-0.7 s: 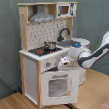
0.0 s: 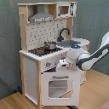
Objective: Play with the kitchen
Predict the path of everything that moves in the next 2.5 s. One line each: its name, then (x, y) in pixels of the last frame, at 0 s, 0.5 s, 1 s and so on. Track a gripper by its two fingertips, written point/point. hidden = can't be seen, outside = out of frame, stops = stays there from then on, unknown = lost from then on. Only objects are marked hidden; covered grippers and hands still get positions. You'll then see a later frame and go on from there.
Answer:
white oven door with window: (61, 89) (61, 90) (61, 91) (61, 92) (61, 94) (61, 94)
gripper: (66, 77)/(66, 77) (65, 79)/(65, 79) (65, 80)/(65, 80) (65, 81)/(65, 81) (64, 82)/(64, 82) (60, 79)/(69, 84)

